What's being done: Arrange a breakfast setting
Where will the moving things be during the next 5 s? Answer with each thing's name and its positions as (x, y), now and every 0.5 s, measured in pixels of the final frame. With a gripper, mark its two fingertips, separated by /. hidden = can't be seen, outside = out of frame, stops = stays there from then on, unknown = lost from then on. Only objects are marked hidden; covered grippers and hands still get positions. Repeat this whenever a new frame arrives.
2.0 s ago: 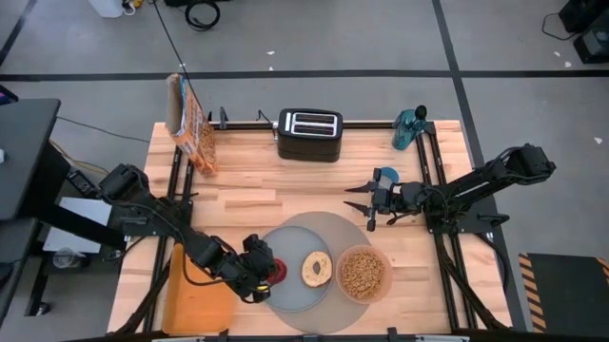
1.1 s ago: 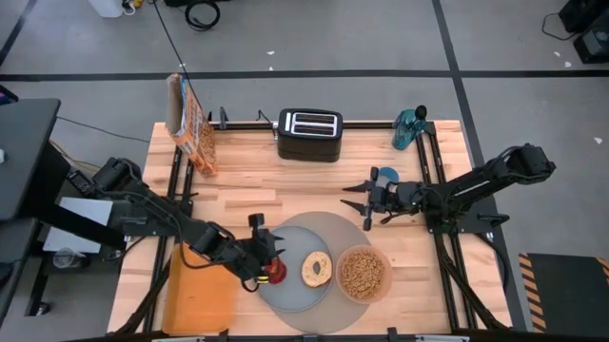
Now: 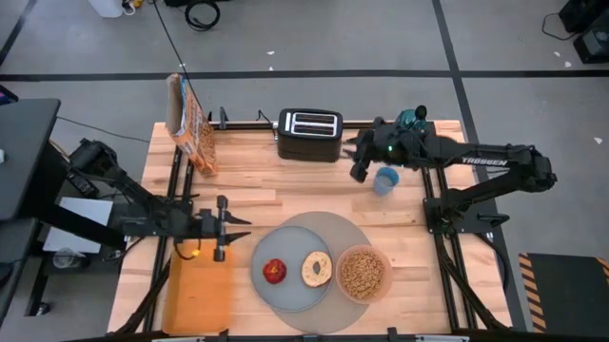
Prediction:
robot's right gripper: (342, 151)/(346, 142) (375, 127)/(382, 121) (406, 107)/(414, 100) (413, 101)/(422, 93) (418, 109)/(427, 102) (415, 110)/(424, 103) (417, 110)/(425, 102) (418, 111)/(426, 104) (418, 111)/(425, 105) (421, 112)/(426, 107) (423, 109)/(426, 106)

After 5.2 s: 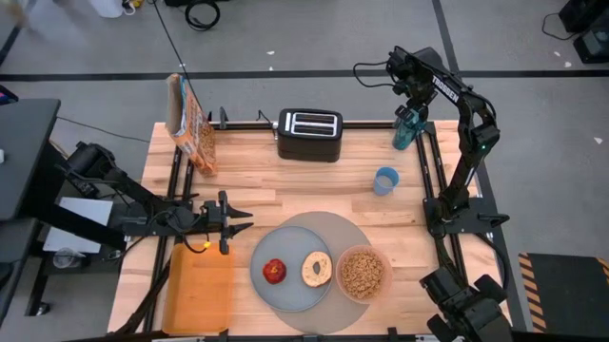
teal translucent tumbler: (407, 129) (407, 129) (407, 129) (407, 129) (408, 130) (409, 131) (408, 130) (405, 129) (399, 130) (392, 132) (393, 136)
metal spoon: (413, 126) (413, 126) (413, 127) (412, 128) (412, 128) (411, 128) (409, 127) (404, 124) (399, 124) (394, 125) (393, 130)
robot's right gripper: (423, 109)/(427, 106) (419, 111)/(422, 107) (420, 111)/(422, 109) (418, 112)/(419, 112) (417, 111)/(417, 111) (413, 106)/(413, 106) (413, 106)/(413, 106) (409, 98)/(409, 98) (398, 104)/(398, 104) (399, 103)/(399, 103) (403, 114)/(403, 114)

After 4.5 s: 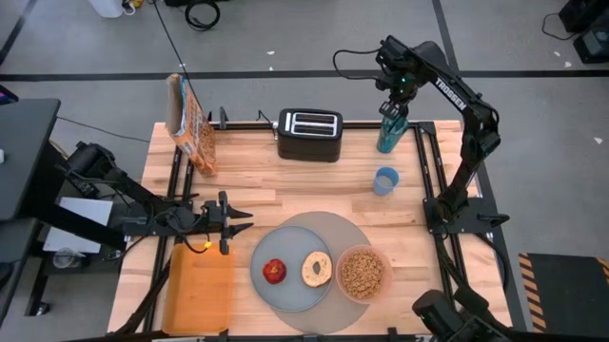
teal translucent tumbler: (392, 132) (393, 136) (393, 140) (393, 140) (393, 140) (393, 140) (393, 140) (392, 141) (383, 141) (374, 139) (374, 139)
metal spoon: (394, 125) (393, 130) (392, 133) (392, 133) (393, 133) (393, 133) (393, 134) (391, 134) (383, 131) (379, 118) (383, 108)
robot's right gripper: (399, 103)/(399, 103) (403, 114)/(403, 114) (391, 119)/(392, 117) (397, 118)/(400, 111) (401, 121)/(405, 114) (399, 119)/(401, 116) (399, 122)/(399, 121) (399, 119)/(400, 118) (390, 109)/(391, 108) (386, 100)/(387, 99) (400, 95)/(400, 94)

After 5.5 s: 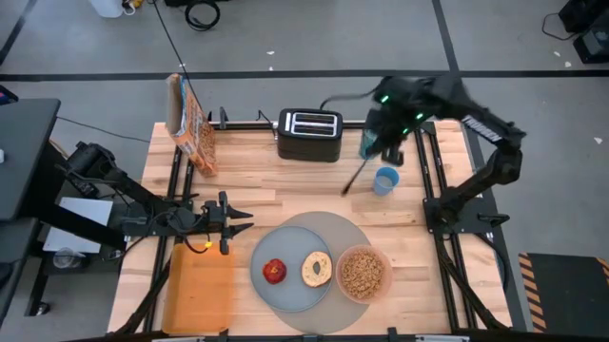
metal spoon: (358, 172) (344, 212) (342, 221) (340, 234) (339, 245) (340, 249) (338, 253) (341, 259) (341, 256) (339, 258) (337, 263)
robot's right gripper: (376, 147)/(376, 146) (351, 187)/(351, 186) (345, 196)/(345, 195) (339, 208)/(339, 208) (340, 221)/(340, 221) (339, 225)/(339, 224) (339, 228)/(339, 227) (340, 234)/(340, 233) (340, 224)/(340, 223) (340, 227)/(340, 226) (337, 236)/(336, 236)

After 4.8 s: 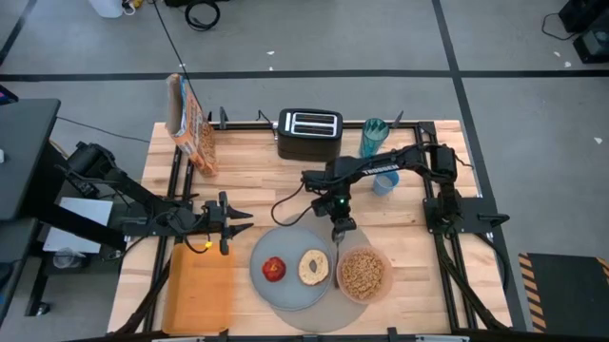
robot's left gripper: (253, 216)/(253, 224) (253, 216)/(253, 224) (253, 216)/(253, 224) (253, 216)/(253, 224) (249, 221)/(249, 228) (247, 218)/(248, 224) (245, 213)/(246, 219) (238, 197)/(240, 202) (225, 213)/(226, 218) (219, 218)/(218, 224) (222, 222)/(220, 227)
robot's right gripper: (338, 233)/(338, 233) (335, 242)/(334, 241) (335, 239)/(334, 238) (341, 230)/(339, 226) (344, 202)/(344, 197) (364, 193)/(364, 188) (373, 186)/(373, 181) (376, 182)/(376, 178) (382, 181)/(383, 176) (391, 174)/(392, 169) (391, 174)/(391, 169)

